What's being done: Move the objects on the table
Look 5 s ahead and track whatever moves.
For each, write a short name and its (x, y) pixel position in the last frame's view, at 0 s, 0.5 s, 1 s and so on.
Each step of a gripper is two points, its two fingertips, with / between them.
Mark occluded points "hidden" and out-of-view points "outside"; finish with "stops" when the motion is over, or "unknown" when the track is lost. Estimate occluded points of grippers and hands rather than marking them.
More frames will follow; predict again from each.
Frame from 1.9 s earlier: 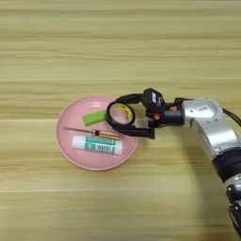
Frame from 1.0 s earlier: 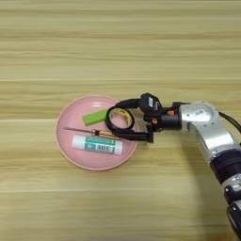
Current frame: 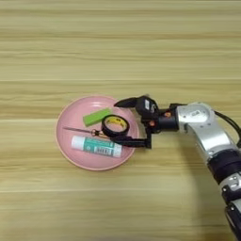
black tape roll: (115, 127) (115, 127) (115, 127) (115, 127) (115, 127) (115, 127) (116, 127) (116, 127) (115, 125) (111, 122) (108, 120)
white and teal glue stick: (96, 146) (96, 146) (97, 144) (97, 144) (97, 144) (97, 145) (97, 145) (97, 145) (98, 143) (98, 142) (99, 142)
black robot gripper: (113, 105)/(110, 139) (111, 87)/(107, 123) (107, 82)/(104, 123) (105, 92)/(102, 136) (102, 109)/(101, 151) (98, 120)/(98, 161) (93, 121)/(93, 162) (92, 123)/(92, 159) (92, 128)/(93, 153) (93, 132)/(94, 149) (94, 134)/(95, 149)

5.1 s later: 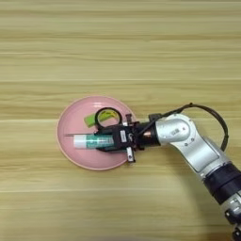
pink plate: (98, 133) (98, 133) (101, 130) (104, 120) (106, 114) (107, 108) (108, 106) (108, 106) (109, 105) (111, 104) (112, 103)
black tape roll: (108, 120) (108, 119) (112, 108) (114, 99) (116, 94) (118, 89) (119, 87) stops
white and teal glue stick: (99, 142) (99, 140) (110, 127) (112, 115) (114, 108) (115, 103) (116, 100) (116, 100) (116, 100) (115, 102) (115, 103)
small screwdriver: (95, 134) (96, 133) (101, 120) (105, 109) (107, 102) (109, 97) (110, 95) (110, 95) (111, 94) (112, 93) (113, 93)
green block: (99, 117) (99, 117) (99, 112) (103, 102) (105, 96) (106, 91) (107, 89) (107, 89) (108, 88) (109, 87) (111, 86)
black robot gripper: (94, 134)/(96, 149) (94, 132)/(96, 147) (102, 118)/(106, 134) (105, 108)/(108, 121) (108, 102)/(110, 114) (110, 97)/(111, 109) (111, 95)/(112, 107) (111, 95)/(112, 107) (111, 91)/(110, 106) (111, 82)/(106, 105) (113, 72)/(103, 101)

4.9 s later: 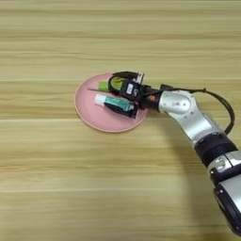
white and teal glue stick: (115, 103) (116, 103) (116, 103) (116, 102) (117, 102) (117, 102) (117, 102) (116, 102) (116, 103) (112, 112) (113, 110)
black robot gripper: (112, 74)/(103, 104) (116, 63)/(103, 89) (119, 52)/(103, 75) (125, 39)/(105, 59) (128, 38)/(108, 56) (137, 48)/(115, 62) (137, 61)/(115, 76) (131, 72)/(111, 86) (129, 74)/(108, 90) (128, 76)/(108, 93) (127, 77)/(109, 95)

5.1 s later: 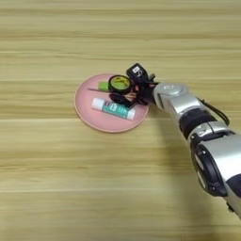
pink plate: (112, 103) (103, 98) (97, 97) (95, 101) (101, 118) (117, 119) (134, 119) (153, 119) (171, 118) (178, 118) (177, 118)
black tape roll: (120, 85) (117, 82) (113, 80) (105, 82) (99, 98) (112, 99) (129, 100) (148, 99) (167, 99) (173, 99) (170, 99)
white and teal glue stick: (113, 109) (102, 104) (94, 103) (93, 108) (104, 125) (122, 128) (139, 129) (156, 129) (174, 128) (181, 126) (180, 122)
small screwdriver: (113, 93) (110, 90) (105, 88) (99, 90) (94, 107) (108, 109) (125, 109) (143, 108) (162, 107) (167, 106) (164, 107)
green block: (111, 86) (108, 83) (104, 81) (97, 84) (91, 101) (103, 103) (119, 103) (137, 102) (156, 100) (162, 100) (160, 100)
black robot gripper: (127, 77)/(109, 95) (126, 78)/(111, 95) (125, 80)/(114, 92) (123, 83)/(115, 91) (120, 89)/(116, 94) (131, 91)/(128, 94) (147, 92)/(145, 95) (167, 93)/(164, 97) (187, 94)/(184, 99) (197, 93)/(188, 101) (199, 90)/(182, 103)

